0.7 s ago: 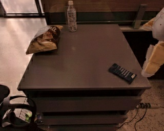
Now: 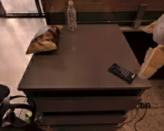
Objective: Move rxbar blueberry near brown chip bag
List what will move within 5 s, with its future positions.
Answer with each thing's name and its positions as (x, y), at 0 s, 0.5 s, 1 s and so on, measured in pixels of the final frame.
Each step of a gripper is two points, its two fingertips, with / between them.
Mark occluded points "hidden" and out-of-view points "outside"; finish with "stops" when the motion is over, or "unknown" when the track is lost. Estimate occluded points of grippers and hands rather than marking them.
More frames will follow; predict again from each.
robot gripper: (142, 76)/(144, 30) (132, 78)/(142, 39) (122, 80)/(140, 48) (115, 80)/(139, 53) (116, 80)/(140, 53) (117, 81)/(139, 56) (118, 84)/(135, 61) (115, 83)/(130, 64) (116, 78)/(125, 65) (116, 75)/(121, 67) (115, 75)/(120, 67)

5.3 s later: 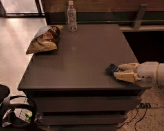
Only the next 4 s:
dark blue rxbar blueberry bar: (119, 73) (121, 58) (114, 43) (100, 41) (86, 38) (74, 37) (67, 37) (66, 37) (66, 36)
robot gripper: (115, 74)/(119, 67) (116, 59)/(120, 51) (108, 45)/(113, 36) (95, 42)/(100, 34) (82, 40)/(86, 32) (70, 38)/(75, 31) (62, 39)/(66, 31) (61, 39)/(65, 31) (61, 37)/(66, 30)

